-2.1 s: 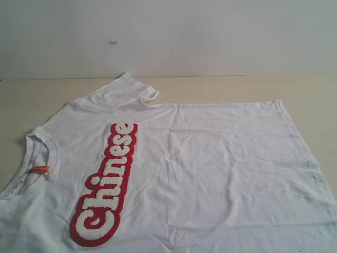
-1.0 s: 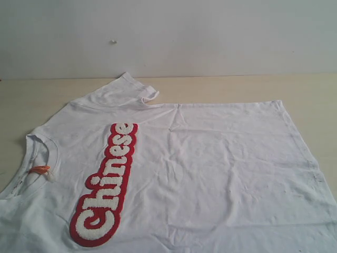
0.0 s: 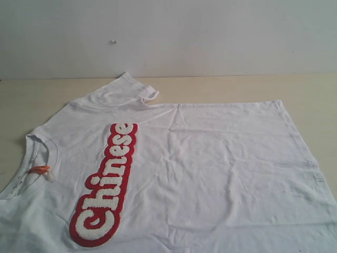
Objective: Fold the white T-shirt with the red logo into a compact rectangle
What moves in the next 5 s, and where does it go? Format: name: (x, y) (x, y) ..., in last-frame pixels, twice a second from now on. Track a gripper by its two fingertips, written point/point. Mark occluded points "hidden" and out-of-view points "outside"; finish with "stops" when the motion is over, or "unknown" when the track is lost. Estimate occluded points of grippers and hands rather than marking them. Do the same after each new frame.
robot's left gripper: outside outside outside (7, 165)/(7, 166) (28, 157)/(28, 158) (50, 165)/(50, 165) (55, 141)/(52, 180) (52, 149)/(39, 190) (51, 150)/(38, 191) (51, 150)/(38, 191) (55, 156)/(39, 195)
robot's right gripper: outside outside outside (331, 165)/(331, 164) (303, 160)/(303, 160) (291, 154)/(292, 148) (291, 165)/(292, 132) (300, 173)/(292, 142) (300, 189)/(291, 161) (295, 177)/(294, 176) (294, 177)/(294, 176)

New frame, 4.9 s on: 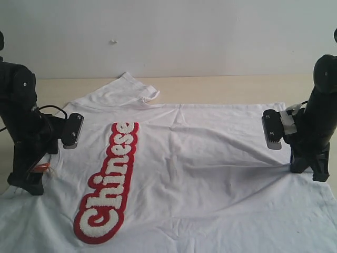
white T-shirt with red logo: (168, 178) (167, 178) (139, 107) (138, 104) (143, 141) (150, 187) (154, 204) (140, 187) (130, 177) (127, 172) (126, 171)
robot's left gripper: (55, 155)/(39, 195) (48, 174)/(47, 176) outside outside outside outside outside outside (44, 108)/(45, 111) (13, 91)/(34, 116) (3, 101)/(30, 129)
robot's right gripper: (294, 177)/(294, 176) (294, 176)/(294, 175) (326, 56)/(325, 54) outside outside outside outside (298, 133)/(298, 132) (258, 133)/(263, 112) (253, 138)/(263, 106) (249, 124)/(270, 104)

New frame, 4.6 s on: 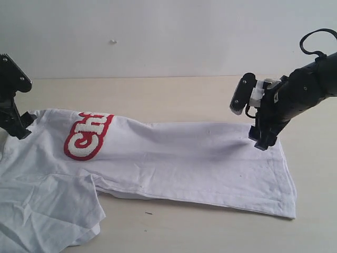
white T-shirt with red logo: (126, 171) (126, 171) (126, 171) (126, 168) (126, 162) (125, 159) (123, 163) (123, 163) (123, 163) (124, 162) (128, 159)
robot's left gripper: (12, 90)/(35, 118) (1, 112)/(28, 138) (15, 150)/(16, 150) (39, 172)/(39, 172) (43, 183)/(43, 183) (24, 173)/(39, 185) outside/(24, 228) outside/(19, 238) outside/(30, 239) outside/(25, 247) outside
robot's right gripper: (252, 138)/(265, 108) (255, 124)/(268, 113) (252, 152)/(252, 152) (245, 154)/(245, 154) (243, 137)/(243, 137) (241, 147)/(241, 147) (230, 131)/(230, 131) (228, 116)/(228, 116) (227, 117)/(227, 117) stops

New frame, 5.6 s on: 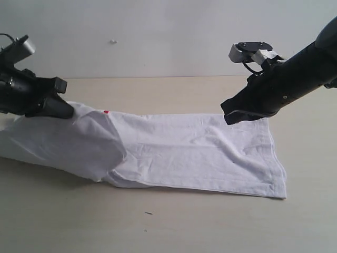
robot's left gripper: (71, 117)/(72, 117) (70, 117)/(84, 115) (69, 134)/(69, 134) (67, 138)/(87, 134) (80, 138)/(98, 132) (88, 113)/(104, 104) (49, 120)/(71, 116) outside/(25, 126) outside/(24, 128) outside/(25, 133) (17, 153)/(35, 146)

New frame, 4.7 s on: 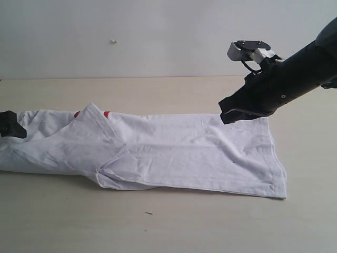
white T-shirt with red logo: (144, 151) (148, 152) (148, 152) (128, 151) (125, 139) (154, 145) (167, 149) stops
robot's left gripper: outside/(26, 135) (23, 152)/(40, 145) (33, 166)/(36, 164) outside (10, 86)/(13, 85) (127, 85)/(131, 85) (170, 100)/(193, 96) (145, 108)/(160, 110) (110, 117)/(126, 122) (110, 116)/(126, 122) (109, 121)/(125, 127)
robot's right gripper: (222, 119)/(222, 119) (221, 121)/(221, 121) (221, 121)/(221, 121) (225, 112)/(225, 112) (227, 109)/(227, 109) (268, 91)/(268, 91) (269, 92)/(270, 92) (259, 106)/(259, 106) (226, 141)/(226, 141) (210, 139)/(229, 143) (206, 150)/(227, 155)

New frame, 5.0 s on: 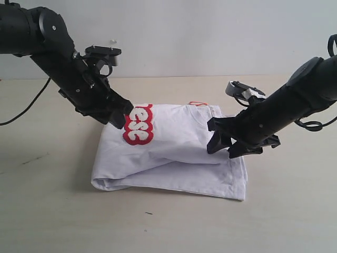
white T-shirt with red logo: (168, 150) (170, 151) (174, 154) (175, 155) (175, 155) (176, 155) (179, 155) (178, 154) (161, 152) (156, 152) (154, 153)
robot's left gripper: (109, 121)/(125, 127) (110, 119)/(126, 125) (111, 119)/(127, 124) (114, 125)/(131, 129) (118, 155)/(134, 159) (120, 158)/(135, 161) (121, 158)/(136, 161) (112, 166)/(128, 170) (97, 167)/(113, 170) (90, 142)/(107, 144) (90, 124)/(90, 124)
robot's right gripper: (205, 151)/(227, 156) (212, 150)/(214, 151) (211, 141)/(213, 141) (213, 166)/(226, 167) (212, 141)/(232, 141) (200, 150)/(205, 150) (227, 171)/(227, 171) (223, 164)/(223, 164) (204, 160)/(204, 160) (191, 142)/(192, 142) (228, 103)/(229, 103)

